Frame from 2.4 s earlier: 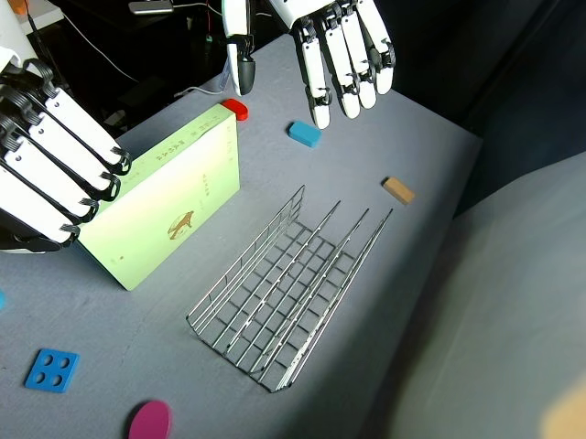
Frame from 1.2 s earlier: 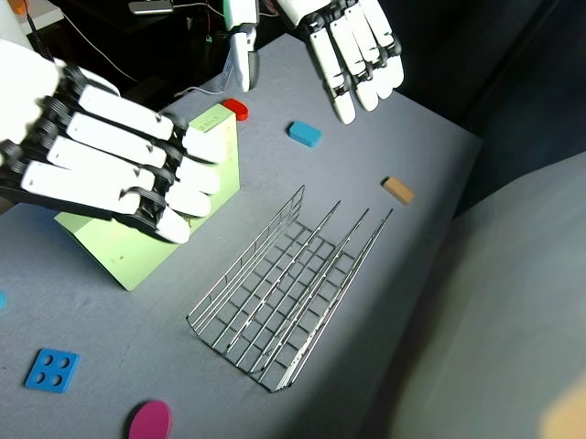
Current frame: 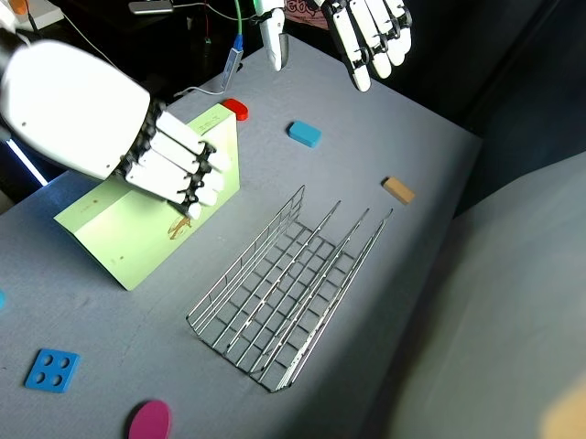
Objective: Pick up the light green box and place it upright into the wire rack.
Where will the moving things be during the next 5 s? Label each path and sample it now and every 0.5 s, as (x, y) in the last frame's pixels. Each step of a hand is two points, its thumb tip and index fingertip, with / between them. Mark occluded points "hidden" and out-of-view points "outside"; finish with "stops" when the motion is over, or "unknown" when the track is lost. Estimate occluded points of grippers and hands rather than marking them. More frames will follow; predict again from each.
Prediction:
light green box: (159, 193) (159, 193) (159, 193) (159, 193) (160, 194) (157, 194) (168, 180) (179, 166) (195, 164) (218, 177) (242, 191)
left robot hand: (133, 128)/(228, 163) (145, 140)/(247, 167) (151, 150)/(252, 173) (152, 155)/(246, 177) (163, 159)/(223, 177) (161, 155)/(206, 174) (163, 126)/(221, 142) (164, 96)/(236, 110) (175, 87)/(254, 101) (202, 110)/(276, 123) (229, 133)/(299, 146)
right robot hand: (278, 69)/(363, 89) (277, 67)/(359, 87) (275, 67)/(355, 87) (275, 67)/(353, 88) (277, 63)/(366, 82) (280, 63)/(361, 82) (282, 61)/(362, 80) (284, 60)/(364, 78) (285, 58)/(365, 76) stops

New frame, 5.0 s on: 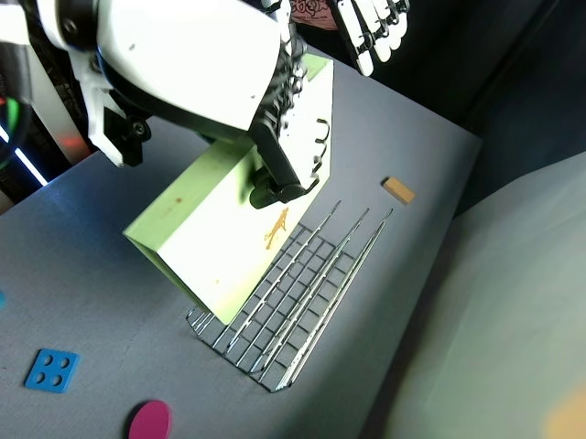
light green box: (242, 191) (250, 204) (254, 218) (256, 232) (256, 243) (256, 249) (255, 251) (255, 251) (259, 249) stops
left robot hand: (229, 133)/(299, 146) (243, 149)/(307, 166) (252, 166)/(311, 185) (256, 185)/(313, 204) (257, 199)/(313, 218) (256, 208)/(310, 225) (255, 211)/(309, 227) (255, 212)/(310, 229) (250, 211)/(323, 230) (240, 195)/(334, 221) (192, 169)/(301, 191)

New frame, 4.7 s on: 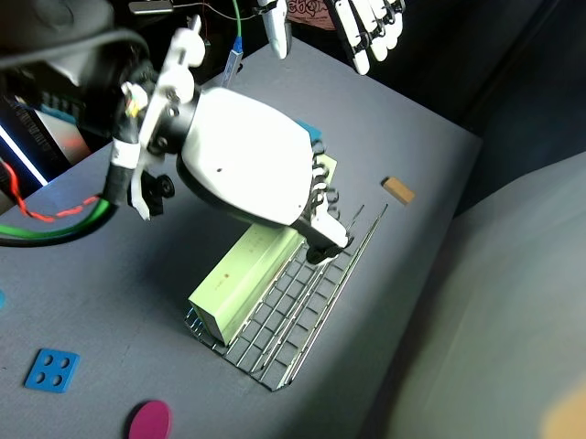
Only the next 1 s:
left robot hand: (235, 186)/(335, 214) (163, 159)/(279, 176) (105, 137)/(233, 146)

